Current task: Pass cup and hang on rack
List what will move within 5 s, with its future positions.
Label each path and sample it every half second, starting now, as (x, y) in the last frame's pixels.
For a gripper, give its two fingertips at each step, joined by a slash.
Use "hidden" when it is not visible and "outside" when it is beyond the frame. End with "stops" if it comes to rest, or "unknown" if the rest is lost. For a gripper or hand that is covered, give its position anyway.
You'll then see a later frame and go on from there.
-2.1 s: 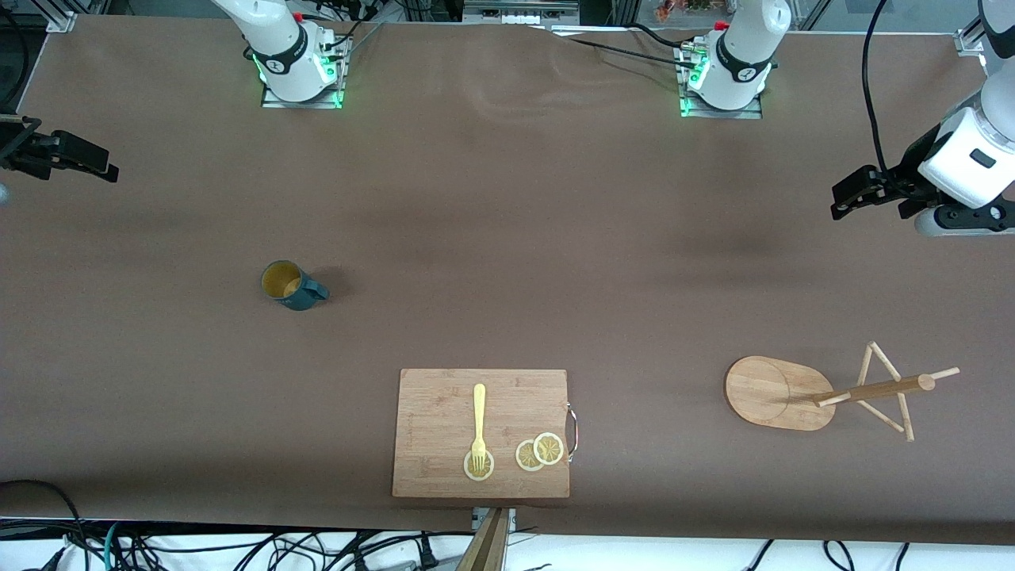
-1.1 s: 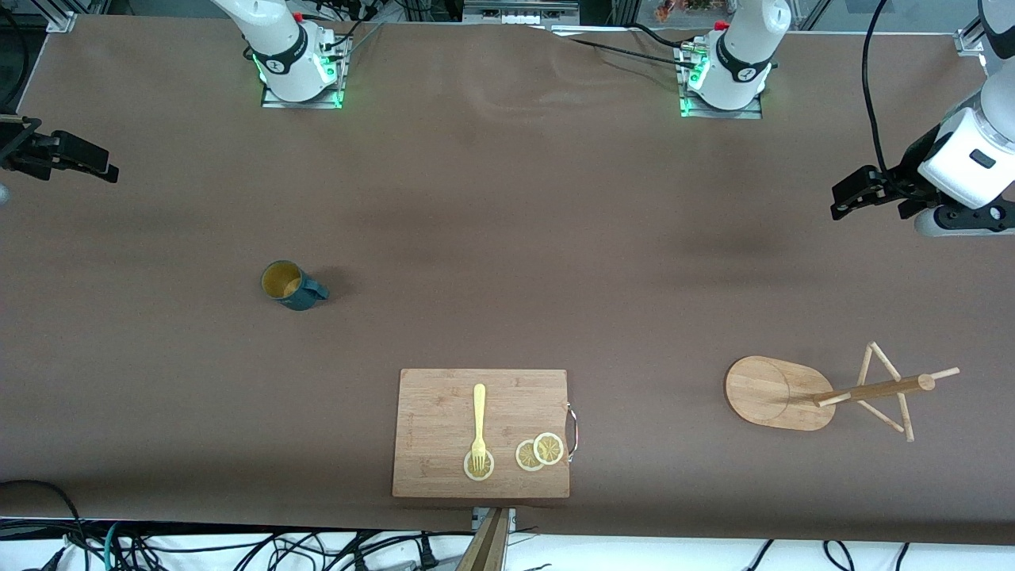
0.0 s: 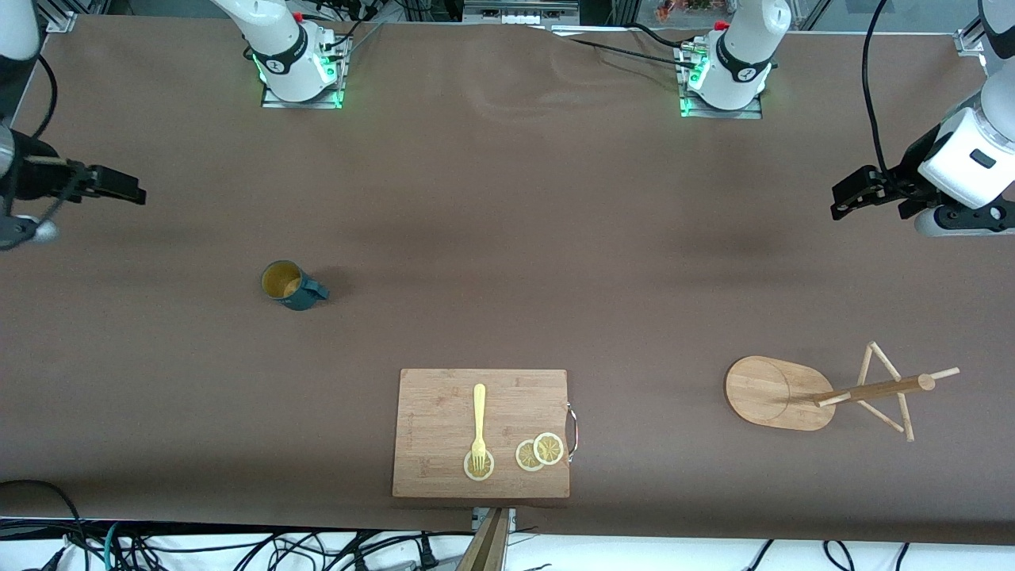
teal cup with yellow interior: (293, 285) (293, 285) (293, 285) (293, 285) (294, 285) (304, 283) (405, 273) (506, 264) (546, 259) stops
robot's left gripper: (835, 213)/(897, 212) (835, 213)/(897, 212) (835, 213)/(897, 212) (835, 213)/(897, 212) (835, 213)/(897, 212) (835, 213)/(897, 212) (836, 214)/(897, 212) (837, 214)/(898, 212) (837, 214)/(898, 212) (829, 214)/(891, 213) (756, 208)/(815, 217)
robot's right gripper: (83, 196)/(141, 198) (152, 250)/(207, 249) (204, 263)/(251, 264) (246, 271)/(275, 274) (265, 273)/(273, 274) (264, 275)/(266, 275) (360, 264)/(362, 264) (495, 251)/(497, 251) (522, 249)/(539, 253) (423, 249)/(470, 265) (229, 269)/(286, 278)

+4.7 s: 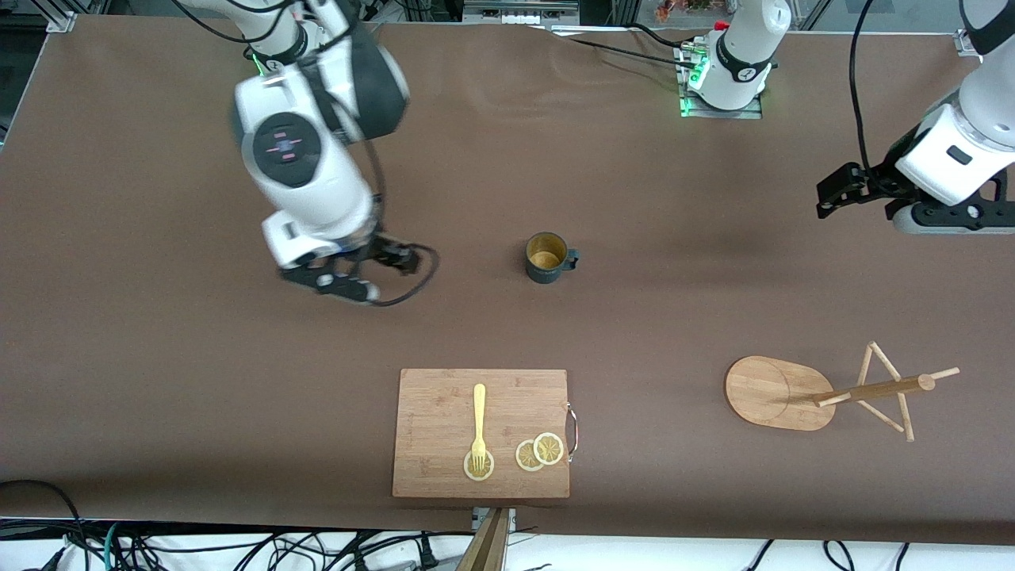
robot's left gripper: (820, 212)/(882, 213) (713, 211)/(769, 223) (656, 238)/(704, 251) (620, 259)/(664, 271) (634, 246)/(679, 260) (681, 220)/(715, 252) (678, 228)/(695, 269) (650, 234)/(655, 275) (615, 233)/(617, 272) (595, 242)/(595, 282) (574, 238)/(574, 278)
robot's right gripper: (353, 254)/(404, 269) (158, 266)/(217, 274) (92, 236)/(151, 240) (123, 210)/(179, 207) (84, 211)/(146, 205) (80, 194)/(140, 192) (73, 182)/(134, 183) (65, 184)/(125, 186) (61, 202)/(123, 204) (69, 197)/(129, 199) (73, 192)/(133, 194)

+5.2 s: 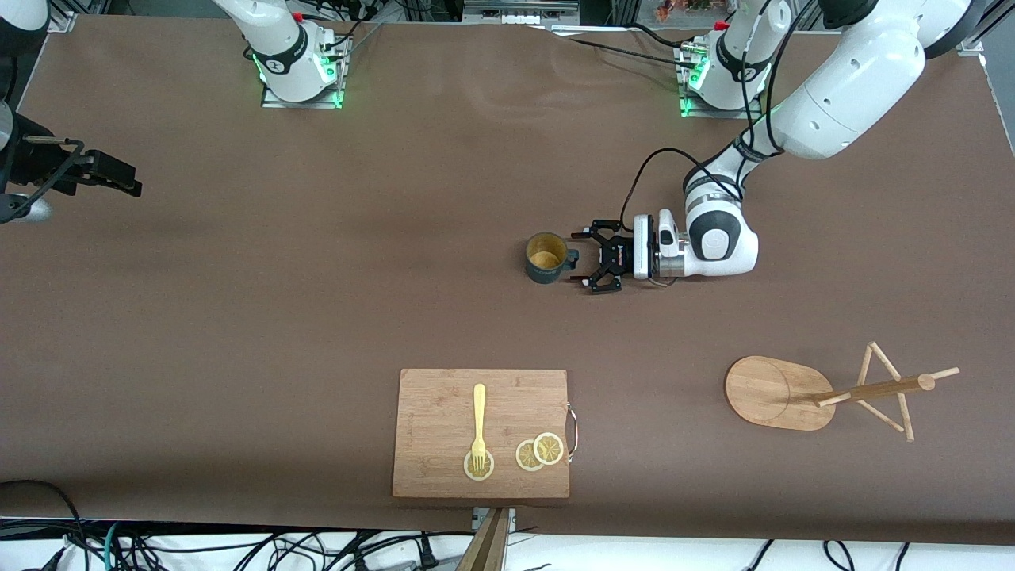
teal cup with yellow interior: (549, 259) (549, 259) (552, 262) (589, 258) (672, 247) (756, 237) (815, 231) (844, 268) (846, 294) (854, 311) (865, 320)
robot's left gripper: (572, 239)/(571, 278) (566, 253)/(566, 270) (570, 262)/(570, 271) (597, 265)/(598, 275) (687, 239)/(688, 249) (773, 224)/(771, 234) (832, 219)/(826, 226) (864, 256)/(854, 259) (866, 287)/(855, 289) (878, 295)/(867, 295) (885, 305)/(874, 305)

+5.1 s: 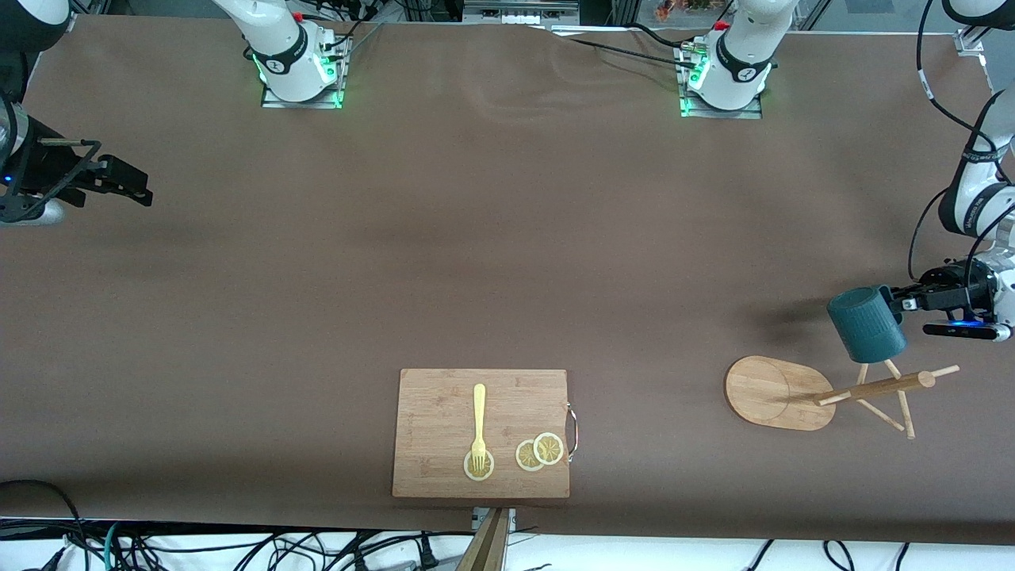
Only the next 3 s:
teal cup with yellow interior: (868, 324) (871, 346) (866, 352) stops
robot's left gripper: (888, 308)/(877, 307) (892, 328)/(880, 327) (914, 335)/(886, 331) (945, 326)/(896, 321) (972, 268)/(948, 275) (968, 201)/(988, 220) (897, 147)/(950, 161)

